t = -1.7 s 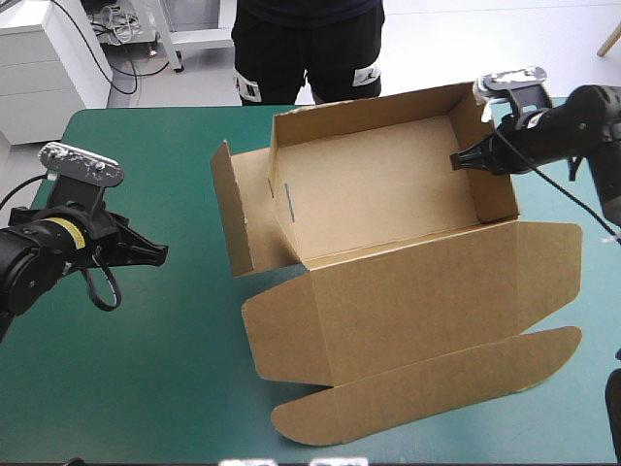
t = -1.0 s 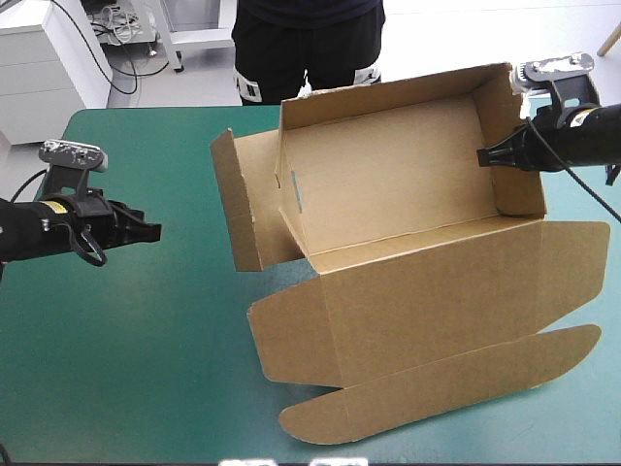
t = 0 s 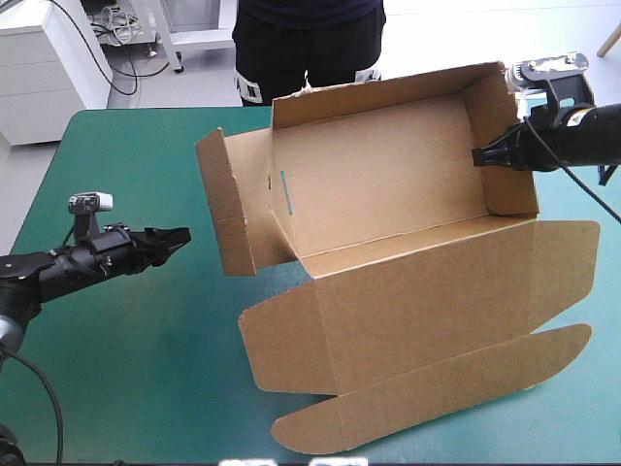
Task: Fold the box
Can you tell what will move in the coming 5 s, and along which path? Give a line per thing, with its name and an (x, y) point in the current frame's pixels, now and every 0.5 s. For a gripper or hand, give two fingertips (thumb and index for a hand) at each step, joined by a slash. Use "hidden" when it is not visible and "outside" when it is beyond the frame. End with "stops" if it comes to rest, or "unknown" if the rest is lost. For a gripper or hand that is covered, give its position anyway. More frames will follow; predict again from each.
brown cardboard box: (393, 256) (383, 257) (374, 258) (366, 256) (371, 252) (369, 243) (365, 232) (361, 220) (363, 227) (348, 284) (349, 310)
left gripper: (189, 229)/(190, 238) (210, 215)/(211, 223) (226, 200)/(228, 209) (231, 186)/(234, 195) (263, 184)/(265, 194) (270, 176)/(273, 184) (266, 165)/(271, 170) (262, 153)/(269, 156) (255, 157)/(262, 160) (251, 191)/(257, 193) (253, 217)/(260, 219)
right gripper: (492, 150)/(500, 149) (475, 150)/(483, 149) (458, 150)/(466, 148) (442, 146)/(450, 144) (440, 144)/(448, 142) (440, 140)/(448, 138) (440, 136)/(448, 134) (440, 131)/(447, 129) (441, 139)/(449, 137) (419, 175)/(427, 173) (413, 202)/(421, 201)

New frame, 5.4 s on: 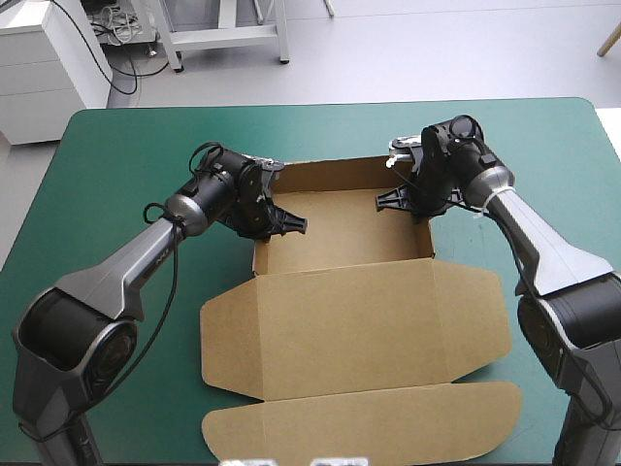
brown cardboard box: (355, 320) (352, 320) (351, 320) (351, 320) (351, 320) (351, 320) (351, 320) (351, 320) (359, 315) (408, 272) (481, 257)
left gripper: (259, 232)/(267, 234) (240, 243)/(272, 246) (237, 208)/(280, 213) (203, 146)/(232, 159) (171, 251)/(195, 268) (153, 283)/(180, 302) (137, 307)/(168, 327) (129, 319)/(161, 340) (129, 319)/(161, 340) (129, 319)/(161, 339) (128, 314)/(160, 335)
right gripper: (414, 217)/(422, 216) (400, 223)/(427, 218) (393, 216)/(427, 208) (407, 197)/(440, 189) (409, 196)/(442, 187) (403, 207)/(435, 199) (396, 220)/(426, 212) (401, 224)/(415, 219) (410, 214)/(418, 213) (462, 167)/(469, 165) (565, 167)/(569, 166)

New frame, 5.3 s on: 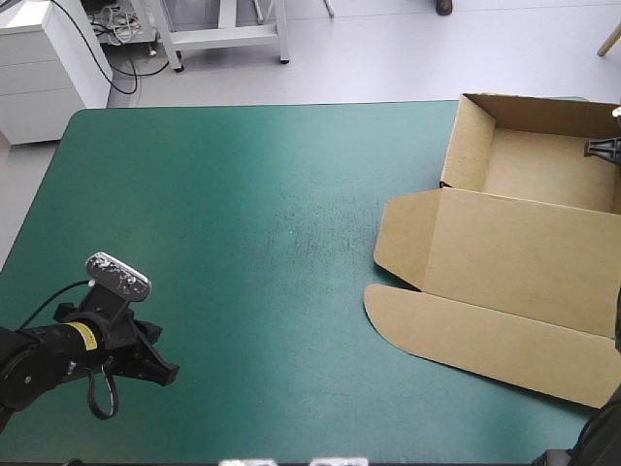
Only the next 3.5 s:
left gripper: (127, 312)/(159, 333) (127, 312)/(159, 333) (127, 312)/(159, 333) (128, 304)/(161, 326) (119, 314)/(155, 336) (101, 351)/(143, 373) (113, 367)/(153, 389) (116, 369)/(155, 391)
right gripper: (618, 167)/(619, 167) (611, 181)/(619, 183) (608, 142)/(619, 144) (527, 153)/(560, 151) (500, 221)/(536, 212) (506, 340)/(553, 324) (505, 374)/(550, 358) (505, 379)/(549, 364)
human hand: outside outside outside (395, 14)/(401, 18) (273, 52)/(280, 59) (196, 71)/(205, 79) (135, 97)/(145, 107) (75, 120)/(87, 125)

